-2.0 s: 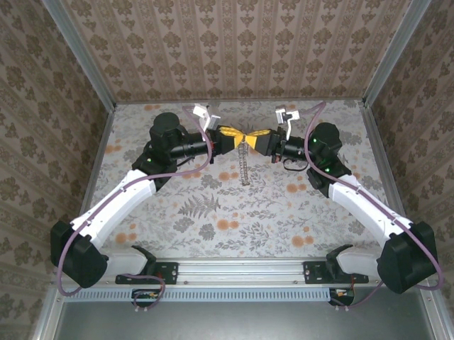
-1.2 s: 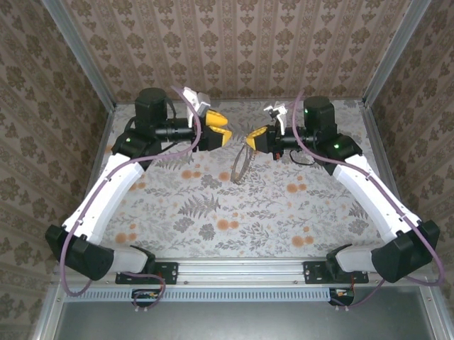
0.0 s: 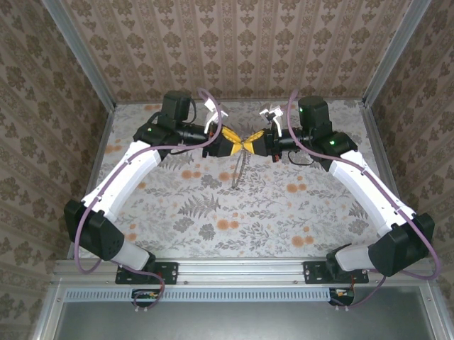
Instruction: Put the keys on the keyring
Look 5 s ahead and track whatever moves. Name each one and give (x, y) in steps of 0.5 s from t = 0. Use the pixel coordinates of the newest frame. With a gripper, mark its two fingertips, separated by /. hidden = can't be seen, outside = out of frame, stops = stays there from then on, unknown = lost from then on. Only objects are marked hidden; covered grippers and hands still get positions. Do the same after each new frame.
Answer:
large metal keyring with small rings: (240, 167) (240, 171) (246, 165) (246, 162) (246, 161) (243, 161) (235, 160) (248, 163) (246, 152) (248, 157) (250, 152)
key with lilac tag: (247, 155) (245, 154) (247, 151) (248, 147) (248, 146) (246, 145) (240, 144) (249, 146) (248, 140) stops
robot's left gripper: (240, 142)/(241, 148) (243, 146)/(244, 147) (247, 145)/(247, 145) (244, 137)/(244, 137) (245, 137)/(245, 137) (243, 136)/(243, 136) (242, 135)/(242, 135) (243, 133)/(243, 133) (244, 132)/(244, 132) (245, 128)/(245, 128) (245, 126)/(245, 126)
robot's right gripper: (245, 145)/(245, 144) (245, 145)/(245, 145) (253, 145)/(256, 139) (261, 143)/(264, 139) (250, 143)/(252, 140) (251, 142)/(251, 141) (241, 148)/(241, 148) (253, 147)/(255, 144) (255, 137)/(258, 133) (252, 128)/(254, 125) (249, 129)/(250, 127)

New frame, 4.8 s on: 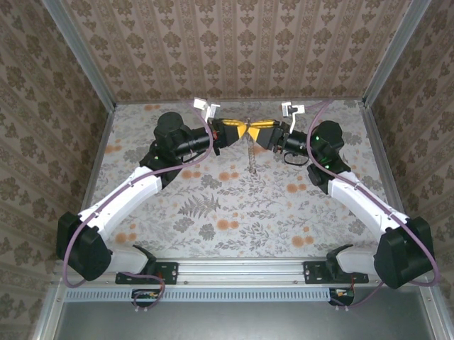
large metal keyring with small rings: (251, 152) (249, 152) (248, 154) (246, 157) (247, 159) (248, 159) (246, 162) (249, 159) (251, 159) (249, 157) (248, 155)
robot's left gripper: (245, 127)/(245, 127) (246, 127)/(246, 127) (246, 126)/(246, 127) (227, 113)/(233, 122) (237, 127)/(238, 132) (243, 133)/(244, 137) (246, 134)/(247, 137) (249, 136)/(249, 136) (249, 135)/(249, 135) (248, 129)/(248, 129) (249, 129)/(249, 129)
robot's right gripper: (249, 129)/(251, 126) (249, 128)/(249, 127) (249, 128)/(249, 127) (254, 129)/(254, 129) (250, 136)/(250, 136) (250, 136)/(250, 136) (250, 137)/(250, 137) (250, 137)/(250, 137) (255, 141)/(257, 136) (258, 141)/(262, 135) (253, 140)/(255, 136)

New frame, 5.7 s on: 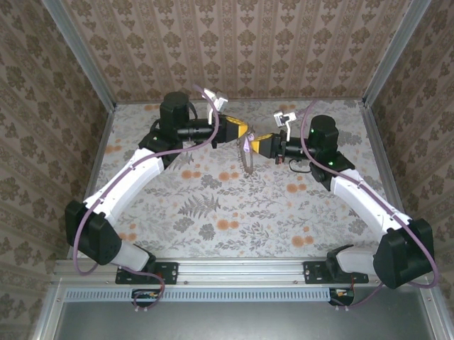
large metal keyring with small rings: (246, 153) (241, 155) (248, 154) (249, 154) (245, 156) (247, 159) (248, 157) (248, 154) (246, 161) (243, 164) (244, 166)
key with lilac tag: (247, 144) (244, 149) (253, 142) (253, 143) (253, 143) (250, 142) (250, 142) (250, 144) (250, 149) (249, 153) (248, 154)
robot's left gripper: (247, 128)/(247, 128) (247, 130)/(247, 131) (246, 129)/(246, 129) (248, 128)/(248, 128) (249, 129)/(249, 129) (249, 129)/(249, 129) (249, 127)/(249, 127) (245, 126)/(247, 130) (232, 122)/(235, 130) (238, 133)/(238, 137) (244, 138)/(245, 141)
robot's right gripper: (250, 144)/(251, 144) (246, 150)/(246, 149) (261, 142)/(264, 137) (256, 130)/(259, 127) (253, 127)/(254, 125) (252, 128)/(254, 125) (253, 127)/(253, 127) (252, 129)/(252, 128) (251, 134)/(251, 134) (249, 140)/(249, 139) (248, 141)/(248, 141)

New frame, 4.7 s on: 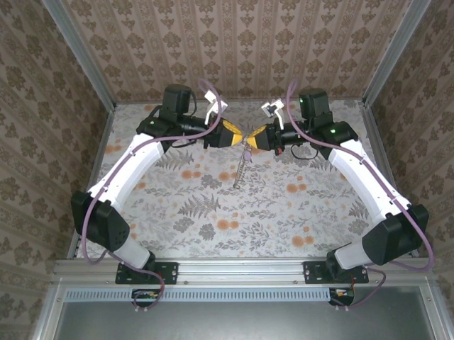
large metal keyring with small rings: (241, 165) (244, 166) (245, 166) (243, 165) (247, 166) (248, 160) (248, 156) (252, 157) (246, 156) (240, 154) (241, 151)
key with lilac tag: (248, 154) (248, 154) (248, 154) (248, 154) (250, 154) (253, 148) (253, 143) (254, 142) (249, 145) (245, 145) (248, 142)
robot's left gripper: (241, 135)/(242, 139) (245, 139)/(245, 141) (245, 139)/(245, 142) (246, 141)/(246, 143) (249, 142)/(249, 142) (248, 134)/(248, 134) (250, 131)/(250, 131) (251, 130)/(251, 130) (248, 128)/(248, 128) stops
robot's right gripper: (248, 140)/(248, 140) (248, 141)/(248, 140) (248, 141)/(248, 141) (248, 140)/(248, 140) (250, 140)/(253, 136) (262, 149)/(268, 141) (257, 148)/(263, 141) (252, 148)/(255, 144) (250, 148)/(250, 148) (242, 150)/(242, 149) (252, 153)/(255, 148)

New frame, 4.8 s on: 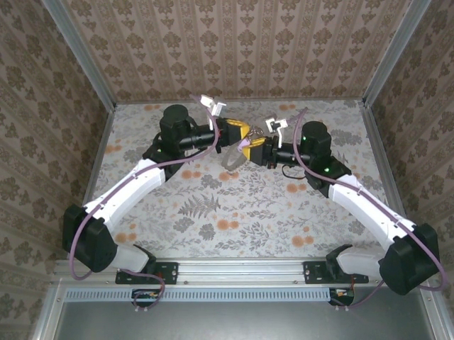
large metal keyring with small rings: (237, 151) (246, 151) (246, 149) (246, 148) (246, 147) (246, 150) (247, 153) (247, 157) (245, 160) (241, 159) (240, 160)
key with lilac tag: (245, 143) (253, 140) (251, 138) (249, 137) (248, 137) (249, 139) (251, 142) (252, 144) (251, 147) stops
robot's left gripper: (248, 128)/(248, 128) (246, 125)/(246, 125) (246, 122)/(246, 122) (246, 119)/(246, 120) (246, 119)/(246, 119) (246, 119)/(246, 119) (238, 115)/(243, 120) (232, 115)/(235, 121) (242, 132)/(243, 136) (245, 135)/(247, 139) (248, 135)/(248, 137)
robot's right gripper: (242, 150)/(244, 147) (263, 144)/(267, 140) (256, 121)/(259, 120) (252, 120)/(255, 119) (251, 121)/(252, 120) (250, 121)/(250, 121) (251, 122)/(251, 122) (252, 131)/(252, 131) (250, 136)/(250, 136) stops

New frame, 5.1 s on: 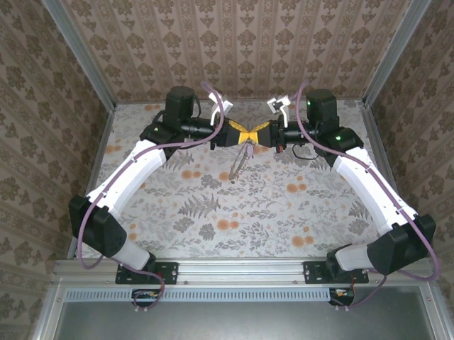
large metal keyring with small rings: (240, 161) (248, 161) (253, 158) (250, 153) (246, 153) (247, 155) (247, 157) (247, 156) (246, 156) (248, 155) (254, 155)
key with lilac tag: (250, 149) (254, 146) (257, 144) (255, 140) (254, 142) (252, 142) (250, 143) (252, 143) stops
robot's left gripper: (248, 135)/(248, 136) (249, 134)/(249, 134) (250, 133)/(250, 133) (250, 128)/(250, 128) (251, 129)/(251, 129) stops
robot's right gripper: (250, 135)/(250, 135) (250, 134)/(251, 131) (266, 139)/(273, 133) (261, 143)/(268, 138) (253, 144)/(259, 139) (252, 143)/(258, 138) (252, 142)/(253, 141) (246, 145)/(249, 142) (263, 137)/(268, 133) (259, 127)/(263, 124) (257, 126)/(258, 126)

